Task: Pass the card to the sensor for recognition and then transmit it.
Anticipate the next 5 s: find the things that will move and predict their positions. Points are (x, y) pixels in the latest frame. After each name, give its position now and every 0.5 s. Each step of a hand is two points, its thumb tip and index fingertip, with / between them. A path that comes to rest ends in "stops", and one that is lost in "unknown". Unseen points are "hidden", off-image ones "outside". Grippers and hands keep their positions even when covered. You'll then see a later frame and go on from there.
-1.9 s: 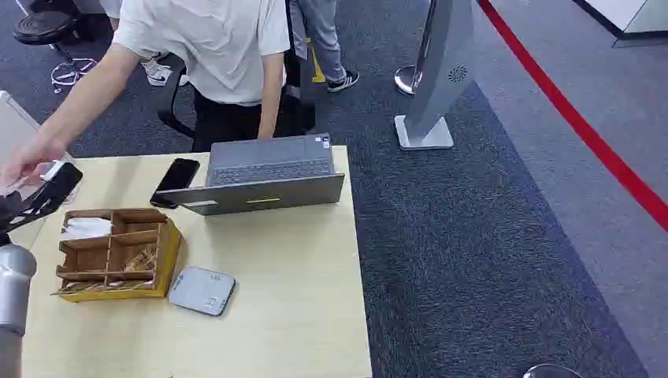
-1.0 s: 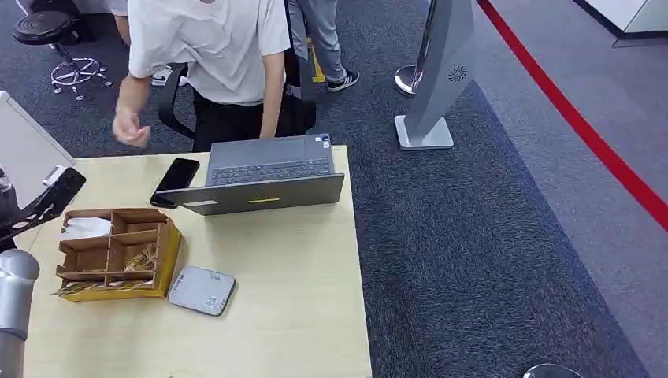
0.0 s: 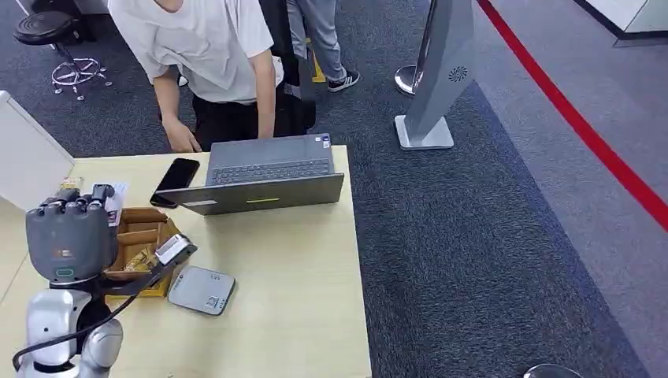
white card: (113, 203) (130, 211) (161, 229) (178, 241) (182, 251) (185, 261) (185, 279) (186, 296) (187, 298) (184, 296) (172, 283)
left robot hand: (107, 205)/(107, 190) (125, 213)/(126, 198) (155, 231)/(159, 217) (173, 242)/(177, 228) (178, 251)/(183, 237) (182, 261)/(188, 247) (184, 280)/(190, 268) (185, 297)/(191, 285) (184, 299)/(188, 286) (181, 296)/(186, 283) (170, 283)/(176, 268)
human hand on the right: (258, 149)/(264, 161) (257, 135)/(275, 143) (257, 136)/(276, 144) (257, 132)/(277, 140) (258, 132)/(282, 136) (259, 144)/(274, 151) (259, 142)/(274, 150) (259, 138)/(279, 142) (259, 143)/(274, 150) (257, 145)/(270, 153) (256, 147)/(265, 157)

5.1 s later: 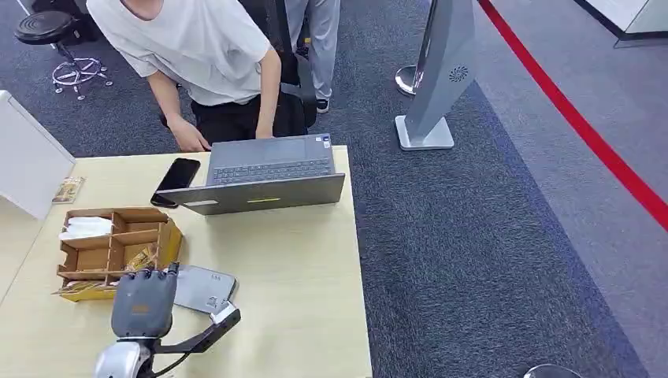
white card: (169, 280) (168, 266) (166, 264) (154, 231) (132, 164) (136, 162) (136, 161) (136, 160) (137, 159) (137, 166) (138, 178)
left robot hand: (168, 280)/(174, 265) (161, 268)/(165, 254) (159, 266)/(163, 252) (147, 233)/(150, 219) (125, 167)/(126, 152) (130, 166)/(131, 151) (131, 165)/(129, 146) (138, 171)/(129, 132) (145, 176)/(129, 119) (149, 194)/(131, 130) (152, 219)/(134, 158)
human hand on the right: (256, 147)/(264, 158) (222, 131)/(227, 143) (162, 109)/(161, 124) (144, 108)/(143, 127) (142, 108)/(144, 129) (145, 142)/(152, 152) (144, 144)/(150, 153) (143, 146)/(148, 153) (142, 147)/(147, 154) (138, 150)/(141, 161) (130, 154)/(133, 171)

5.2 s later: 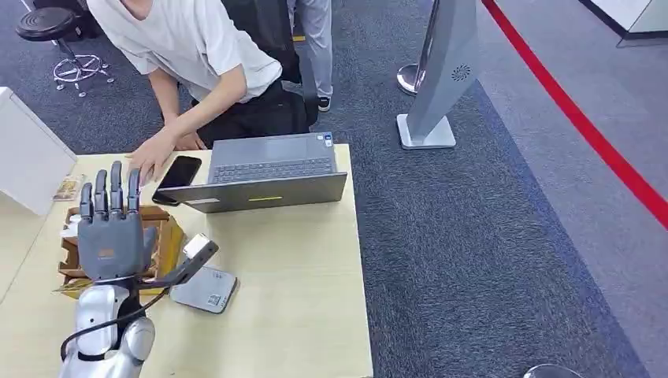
left robot hand: (152, 229)/(135, 169) (159, 256)/(147, 199) (166, 284)/(160, 229) (162, 306)/(160, 252) (157, 327)/(156, 273) (140, 334)/(140, 278) (121, 334)/(121, 274) (115, 329)/(112, 270) (118, 319)/(111, 262) (117, 317)/(108, 260) (113, 314)/(100, 258)
human hand on the right: (127, 156)/(129, 175) (185, 149)/(193, 164) (242, 143)/(256, 152) (256, 144)/(268, 153) (258, 147)/(267, 157) stops

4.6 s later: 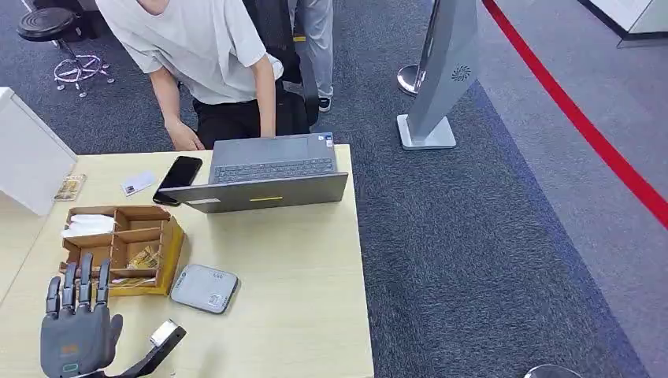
left robot hand: (117, 316)/(106, 260) (112, 314)/(98, 257) (107, 311)/(90, 254) (104, 309)/(84, 251) (108, 307)/(88, 250) (112, 304)/(93, 249) (116, 302)/(97, 248) (121, 299)/(103, 243) (125, 295)/(109, 238) (122, 289)/(112, 252) (118, 284)/(115, 268)

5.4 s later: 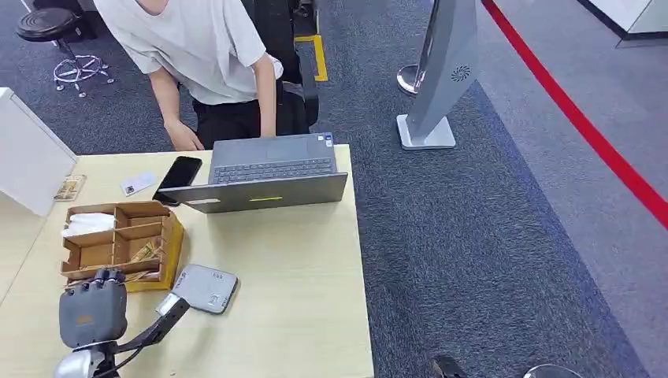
gold patterned card: (129, 277) (133, 270) (143, 254) (145, 216) (143, 180) (149, 175) hidden hidden (117, 182) stops
left robot hand: (117, 286)/(118, 274) (117, 282)/(118, 269) (127, 272)/(131, 259) (128, 235)/(131, 220) (128, 196)/(129, 181) (134, 190)/(135, 175) (147, 197)/(130, 153) (138, 225)/(110, 174) (115, 265)/(81, 226) outside outside
human hand on the right: (259, 148)/(267, 159) (193, 122)/(202, 134) (137, 138)/(135, 161) (133, 152)/(115, 164) (137, 150)/(122, 152) (149, 160)/(154, 158) (139, 165)/(143, 170) (188, 156)/(196, 162) (281, 139)/(300, 139) (286, 142)/(311, 145) (292, 145)/(322, 150)

